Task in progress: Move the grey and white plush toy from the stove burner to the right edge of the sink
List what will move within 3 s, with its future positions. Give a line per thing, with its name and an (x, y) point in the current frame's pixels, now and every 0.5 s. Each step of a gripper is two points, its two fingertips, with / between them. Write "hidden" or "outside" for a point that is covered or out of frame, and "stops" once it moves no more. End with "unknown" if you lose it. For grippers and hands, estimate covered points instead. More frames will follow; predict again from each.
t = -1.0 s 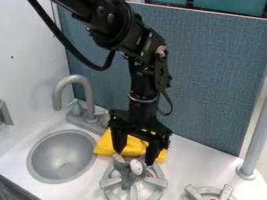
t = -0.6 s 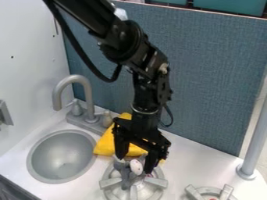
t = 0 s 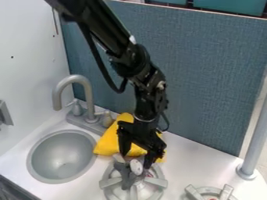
grey and white plush toy: (130, 172) (130, 172) (130, 173) (124, 170) (100, 158) (80, 163) (83, 172)
black robot gripper: (123, 156)/(146, 169) (120, 160)/(142, 173) (120, 168)/(141, 177) (118, 167)/(134, 172) (93, 155)/(112, 158) (72, 161)/(91, 162) (73, 169)/(94, 169)

